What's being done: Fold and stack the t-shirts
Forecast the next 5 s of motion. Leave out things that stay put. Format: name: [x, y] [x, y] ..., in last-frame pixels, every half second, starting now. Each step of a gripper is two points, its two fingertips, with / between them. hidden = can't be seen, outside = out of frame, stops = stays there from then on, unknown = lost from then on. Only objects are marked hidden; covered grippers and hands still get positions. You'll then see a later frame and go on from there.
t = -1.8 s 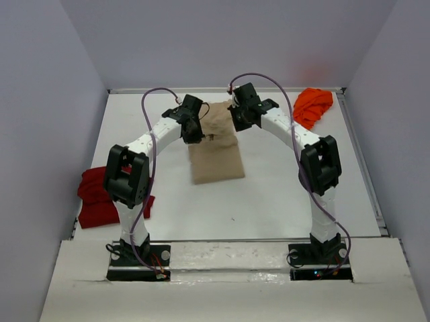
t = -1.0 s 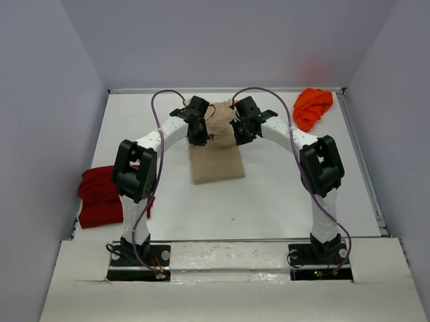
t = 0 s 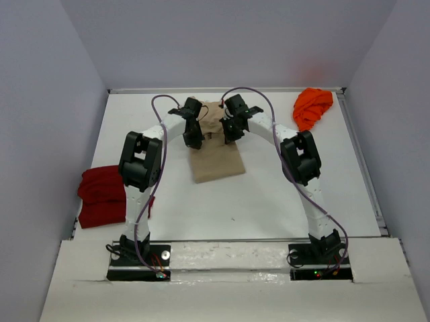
robot's left gripper: [199, 148]/[199, 148] [194, 139]/[194, 139] [193, 161]/[193, 161] [200, 172]/[200, 172] [188, 167]/[188, 166] [191, 179]/[196, 177] [188, 179]/[200, 172] [188, 179]/[198, 173] [192, 181]/[200, 175] [197, 178]/[197, 178] [196, 179]/[196, 179]
robot's right gripper: [226, 143]/[226, 143] [230, 132]/[236, 130] [239, 165]/[250, 163] [241, 168]/[250, 169] [243, 160]/[252, 162] [242, 161]/[250, 163] [242, 161]/[249, 163] [242, 161]/[249, 163] [242, 161]/[249, 162] [239, 164]/[246, 166] [237, 171]/[237, 171]

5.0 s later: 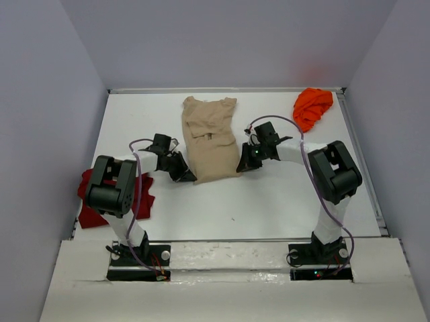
tan t-shirt: [211, 141] [214, 148] [218, 161] [219, 167] [213, 149] [218, 143] [223, 137] stops
robot's left gripper: [196, 179]/[196, 179] [191, 181]/[191, 181] [189, 191]/[189, 191] [191, 193]/[191, 193] [196, 129]/[196, 129] [200, 114]/[200, 114] [203, 129]/[203, 129] [198, 126]/[198, 126] [210, 124]/[210, 124] [212, 128]/[212, 128] [220, 145]/[220, 145]
robot's right gripper: [237, 171]/[237, 171] [235, 179]/[235, 179] [237, 199]/[237, 199] [238, 202]/[238, 202] [230, 151]/[230, 151] [253, 126]/[253, 126] [237, 115]/[256, 114] [253, 111]/[253, 111] [243, 127]/[243, 127] [240, 136]/[240, 136] [239, 141]/[239, 141]

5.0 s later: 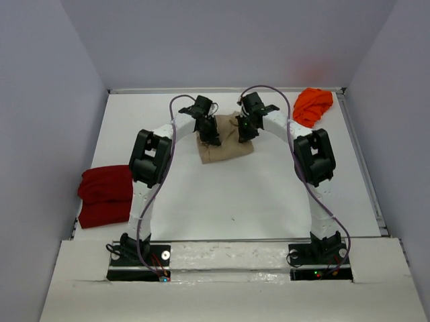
tan t-shirt: [224, 138] [223, 157] [222, 175] [222, 175] [222, 175] [222, 172] [223, 169] [224, 166] [222, 165] [220, 162] [219, 157]
robot's left gripper: [220, 145]/[220, 145] [220, 182]/[220, 182] [221, 164]/[221, 164] [220, 161]/[220, 161] [219, 159]/[219, 159] [215, 156]/[215, 156] [216, 156]/[216, 156] [214, 150]/[214, 150] [215, 145]/[215, 145] [217, 163]/[217, 163] [218, 166]/[218, 166]
robot's right gripper: [239, 141]/[239, 141] [241, 170]/[241, 170] [241, 166]/[241, 166] [236, 166]/[236, 166] [232, 159]/[232, 159] [227, 151]/[227, 151] [231, 150]/[231, 150] [230, 143]/[230, 143] [227, 140]/[227, 140] [214, 141]/[214, 141] [212, 133]/[222, 127]

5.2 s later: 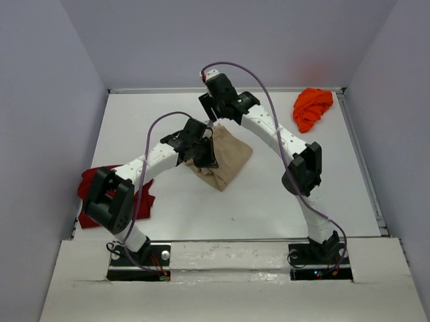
tan t-shirt: [219, 157] [219, 157] [219, 157] [219, 157] [217, 161] [211, 169] [209, 168] stops
robot's left gripper: [218, 166]/[218, 166] [214, 165]/[214, 165] [213, 161]/[213, 161] [215, 164]/[215, 164] [216, 162]/[216, 162] [215, 159]/[215, 159] [197, 174]/[207, 171] [187, 189]/[198, 184] [178, 189]/[188, 184] [175, 176]/[185, 170] [167, 168]/[176, 162]
robot's right gripper: [212, 116]/[227, 107] [240, 162]/[257, 158] [255, 148]/[255, 148] [236, 142]/[236, 142] [239, 149]/[239, 149] [228, 171]/[228, 171] [234, 170]/[248, 167] [233, 197]/[246, 196] [236, 182]/[247, 183] [230, 168]/[240, 170] [237, 157]/[246, 160]

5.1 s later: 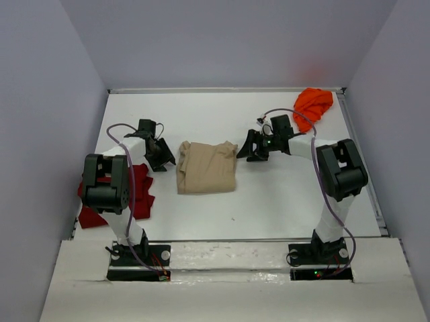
tan t-shirt: [207, 168] [207, 168] [207, 168] [207, 168] [207, 168] [208, 168] [208, 168] [208, 168] [206, 167] [200, 167] [198, 168]
robot's left gripper: [166, 169]/[175, 163] [177, 168]/[185, 162] [180, 168]/[186, 162] [181, 169]/[187, 163] [185, 168]/[190, 162] [189, 164]/[189, 164] [188, 165]/[188, 165] [188, 165]/[188, 165] [186, 164]/[186, 164] [180, 155]/[180, 155] [178, 158]/[178, 158]
robot's right gripper: [236, 157]/[245, 160] [236, 154]/[244, 157] [236, 156]/[243, 158] [236, 156]/[244, 159] [236, 157]/[244, 159] [239, 161]/[248, 164] [226, 162]/[235, 164] [227, 166]/[228, 166] [227, 166]/[227, 166] [220, 167]/[220, 167] [219, 166]/[219, 166]

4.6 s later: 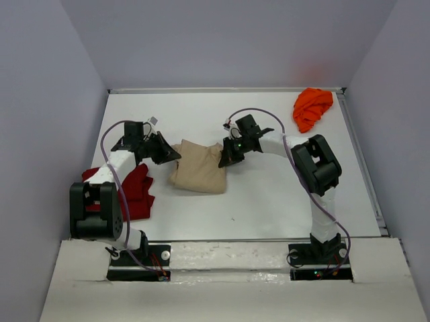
tan t-shirt: [198, 167] [198, 168] [194, 169] [190, 170] [183, 168] [172, 164] [161, 171] [150, 173] [144, 181] [145, 191] [145, 192]
robot's left gripper: [180, 156]/[180, 156] [177, 158]/[177, 158] [169, 162]/[169, 162] [165, 161]/[165, 161] [159, 157]/[159, 157] [152, 154]/[152, 154] [143, 155]/[143, 155] [131, 155]/[131, 155] [122, 162]/[122, 162] [129, 181]/[129, 181] [127, 181]/[134, 170]
robot's right gripper: [220, 166]/[220, 166] [219, 167]/[219, 167] [218, 165]/[218, 165] [215, 167]/[215, 167] [207, 166]/[207, 166] [191, 157]/[191, 157] [184, 170]/[184, 170] [173, 175]/[173, 175] [169, 181]/[169, 181] [167, 187]/[167, 187] [167, 192]/[174, 189]

